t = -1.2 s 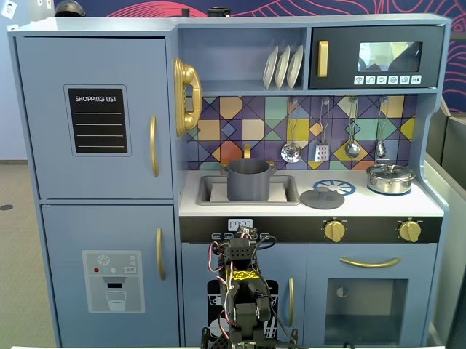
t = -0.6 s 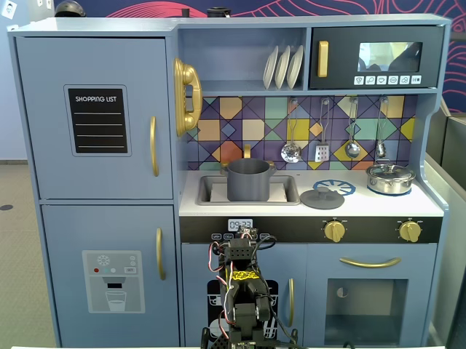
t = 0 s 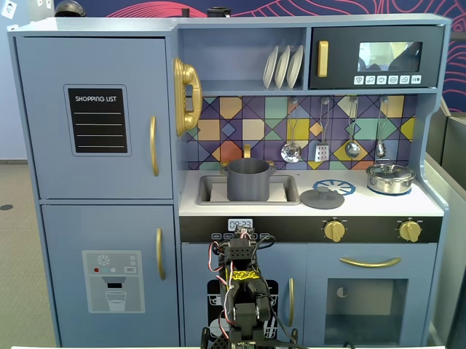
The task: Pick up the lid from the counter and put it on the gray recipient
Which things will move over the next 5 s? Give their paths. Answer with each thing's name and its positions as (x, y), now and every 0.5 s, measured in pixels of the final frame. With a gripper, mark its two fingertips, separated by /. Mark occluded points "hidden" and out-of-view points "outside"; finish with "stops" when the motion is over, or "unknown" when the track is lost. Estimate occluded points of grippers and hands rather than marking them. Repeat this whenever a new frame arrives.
gray pot lid: (322, 198) (322, 198) (322, 198) (322, 198) (323, 198) (326, 198) (322, 190) (306, 167) (284, 151) (260, 153) (252, 160)
black robot gripper: (242, 251)/(247, 251) (267, 206)/(276, 206) (296, 188)/(309, 188) (313, 191)/(327, 192) (320, 190)/(333, 192) (324, 190)/(333, 191) (319, 181)/(326, 182) (302, 159)/(309, 160) (279, 143)/(287, 144) (257, 144)/(264, 144) (248, 150)/(255, 150)

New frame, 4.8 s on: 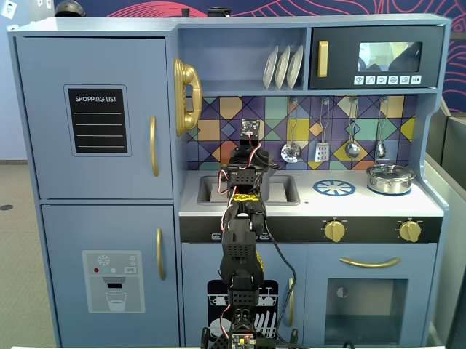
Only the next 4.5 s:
black robot gripper: (248, 148)/(255, 148) (248, 152)/(255, 152) (247, 154)/(254, 154) (244, 157)/(255, 157) (240, 155)/(254, 155) (240, 182)/(252, 182) (243, 216)/(251, 216) (245, 251)/(250, 251) (242, 252)/(247, 252) (240, 252)/(245, 252)

